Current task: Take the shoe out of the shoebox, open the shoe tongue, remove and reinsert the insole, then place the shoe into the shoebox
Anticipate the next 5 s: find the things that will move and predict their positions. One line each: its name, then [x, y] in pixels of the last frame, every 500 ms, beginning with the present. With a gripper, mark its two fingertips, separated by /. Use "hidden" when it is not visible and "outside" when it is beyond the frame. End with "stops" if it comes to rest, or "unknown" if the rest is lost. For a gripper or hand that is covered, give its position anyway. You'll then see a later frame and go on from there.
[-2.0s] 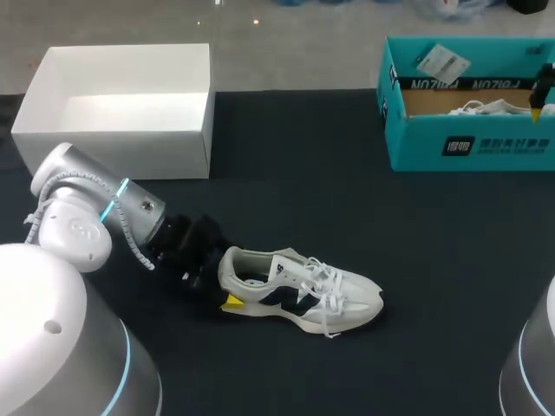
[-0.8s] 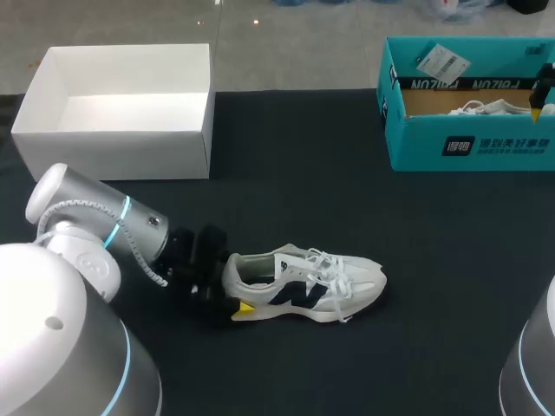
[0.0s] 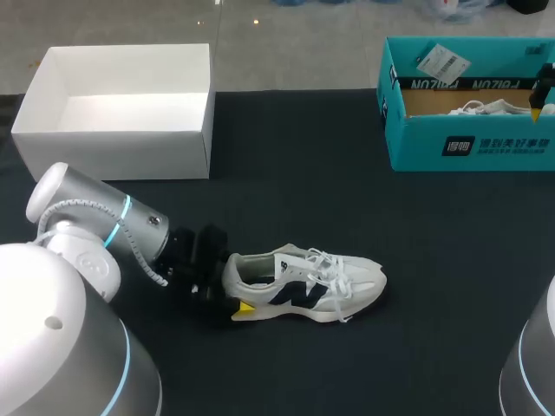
robot's right gripper: [535, 120]/outside [520, 126]/outside [485, 146]/[530, 151] [464, 172]/[510, 170] [412, 191]/[458, 193] [373, 222]/[421, 223] [365, 226]/[413, 226] [322, 245]/[372, 245] [291, 256]/[342, 253] [273, 267]/[323, 262] [271, 273]/[307, 266]

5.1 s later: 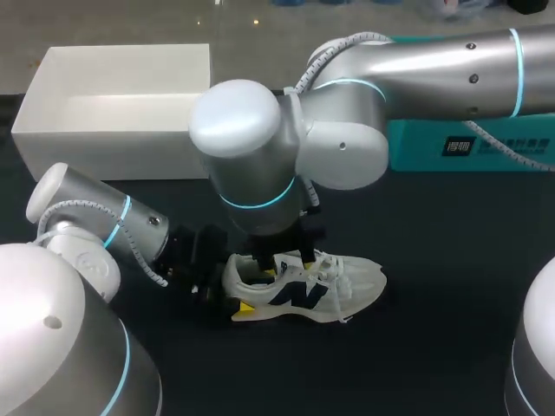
robot's right gripper: [276, 272]/[304, 267] [267, 275]/[296, 267] [282, 269]/[299, 263] [307, 264]/[308, 263] [337, 253]/[338, 253] [340, 253]/[341, 253] [341, 253]/[342, 253] [354, 260]/[356, 260] [360, 265]/[362, 266] [352, 253]/[382, 267] [347, 223]/[392, 239]

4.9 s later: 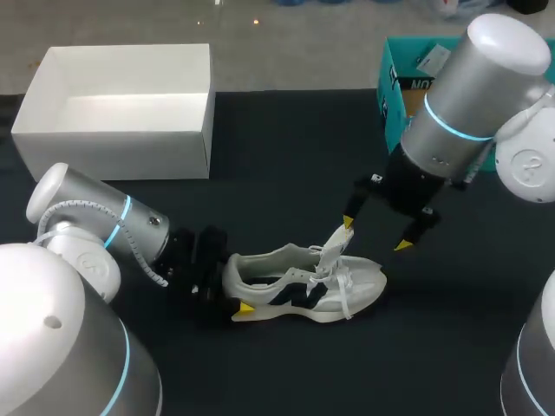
robot's right gripper: [349, 228]/[393, 246] [337, 235]/[384, 235] [341, 247]/[379, 224] [322, 239]/[330, 223] [319, 229]/[319, 228] [298, 252]/[298, 252] [291, 255]/[291, 255] [293, 264]/[293, 264] [297, 282]/[297, 282] [287, 274]/[287, 274] [287, 276]/[287, 276]

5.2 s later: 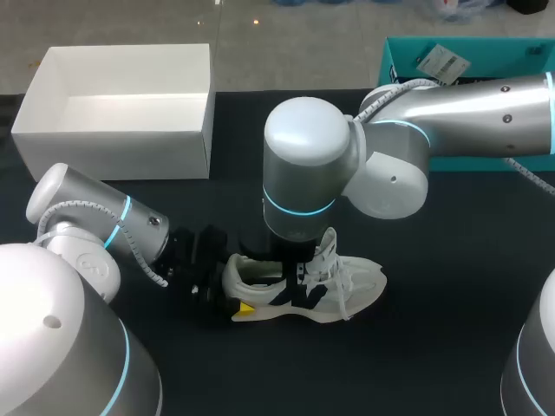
robot's right gripper: [289, 278]/[289, 278] [290, 283]/[291, 279] [288, 284]/[288, 274] [289, 282]/[289, 274] [289, 278]/[289, 278] [288, 278]/[288, 278] [289, 289]/[291, 272] [286, 298]/[288, 281] [286, 291]/[286, 289] [291, 287]/[291, 286] [294, 275]/[294, 274]

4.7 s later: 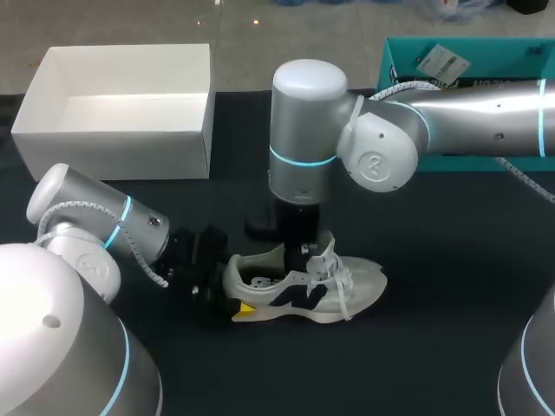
black insole: [304, 287] [304, 284] [304, 283] [304, 282] [304, 282] [303, 281] [302, 277] [299, 271] [295, 265] [293, 263] [289, 261]
robot's right gripper: [291, 281]/[291, 280] [298, 270]/[298, 269] [299, 268]/[299, 267] [292, 274]/[291, 262] [289, 291]/[285, 256] [283, 283]/[282, 273] [282, 264]/[282, 263] [274, 258]/[274, 256] [271, 250]/[271, 248] stops

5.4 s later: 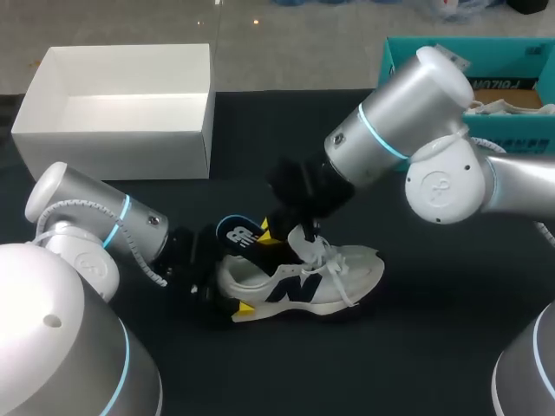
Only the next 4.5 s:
black insole: [284, 259] [275, 254] [275, 252] [264, 230] [254, 208] [249, 186] [266, 165] [271, 164] [276, 156] [283, 145]
robot's right gripper: [261, 242]/[261, 241] [256, 230]/[256, 228] [257, 227]/[257, 226] [257, 227]/[257, 226] [245, 207]/[245, 205] [239, 161]/[240, 160] [258, 141]/[258, 140] [262, 140]/[262, 139] [262, 140]/[262, 139] [289, 105]/[289, 104]

